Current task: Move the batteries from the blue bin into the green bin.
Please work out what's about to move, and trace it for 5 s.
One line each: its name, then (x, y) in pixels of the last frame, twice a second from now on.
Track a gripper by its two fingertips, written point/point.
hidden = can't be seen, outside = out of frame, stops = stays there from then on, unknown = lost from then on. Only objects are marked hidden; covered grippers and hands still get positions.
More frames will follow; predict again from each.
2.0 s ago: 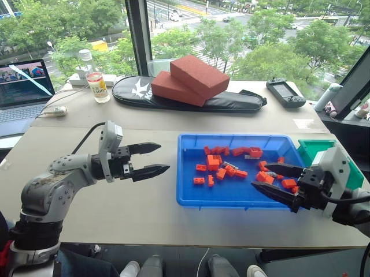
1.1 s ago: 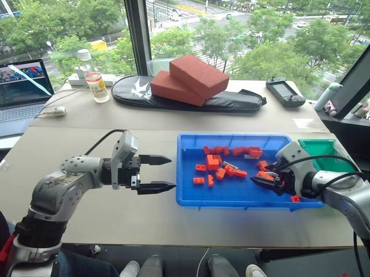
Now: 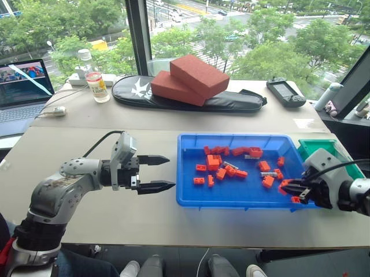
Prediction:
gray battery: (269, 174) (265, 173) (265, 173) (264, 173) (263, 173) (275, 173) (309, 177) (330, 179) hidden (330, 179) (330, 179)
gray battery: (251, 157) (247, 155) (247, 155) (247, 155) (247, 155) (247, 155) (247, 155) (247, 155) (247, 155) (247, 155) (244, 155)
right gripper: (281, 188)/(287, 182) (273, 175)/(291, 164) (261, 173)/(273, 168) (261, 175)/(270, 171) (263, 175)/(269, 171) (274, 170)/(279, 165) (306, 158)/(313, 154) (301, 142)/(313, 137) (245, 149)/(258, 145) (243, 149)/(257, 146) (248, 152)/(261, 148)

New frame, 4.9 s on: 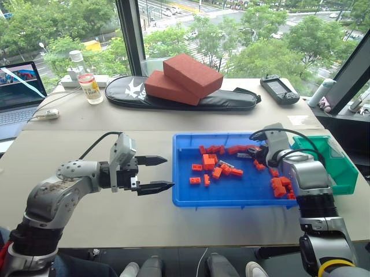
gray battery: (245, 155) (243, 155) (242, 155) (240, 156) (238, 156) (237, 154) (254, 141) (330, 146) (325, 165) hidden (321, 167)
large red brick: (258, 151) (270, 166) (283, 182) hidden hidden hidden (291, 185) (289, 184) (287, 183) (288, 184) hidden
right gripper: (246, 151)/(258, 147) (255, 157)/(272, 152) (264, 163)/(285, 157) (246, 157)/(264, 150) (239, 158)/(250, 152) (235, 156)/(239, 151) (252, 146)/(257, 141) (322, 150)/(326, 145) (305, 126)/(320, 121) (240, 165)/(253, 155) (225, 181)/(236, 170)

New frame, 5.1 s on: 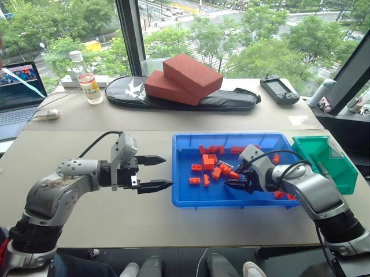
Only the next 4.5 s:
gray battery: (321, 167) (321, 167) hidden hidden (321, 167) (321, 167) hidden (330, 153) (316, 161) hidden
gray battery: (227, 164) (227, 164) (227, 164) (227, 164) (226, 164) (230, 160) (266, 144) (331, 155) (323, 169) hidden
small red brick: (234, 175) (251, 176) (267, 173) (250, 169) (250, 169) hidden (250, 169) stops
left gripper: (165, 160)/(173, 183) (166, 160)/(173, 182) (166, 160)/(173, 183) (165, 160)/(173, 182) (164, 160)/(172, 183) (164, 160)/(172, 183) (166, 160)/(173, 183) (168, 160)/(175, 183) (171, 155)/(179, 178) (171, 154)/(179, 177)
right gripper: (224, 182)/(235, 171) (250, 178)/(256, 173) (259, 170)/(269, 163) (230, 162)/(244, 151) (226, 166)/(236, 157) (228, 163)/(233, 160) (264, 148)/(268, 144) (316, 146)/(322, 141) (281, 125)/(299, 115) (251, 185)/(261, 168)

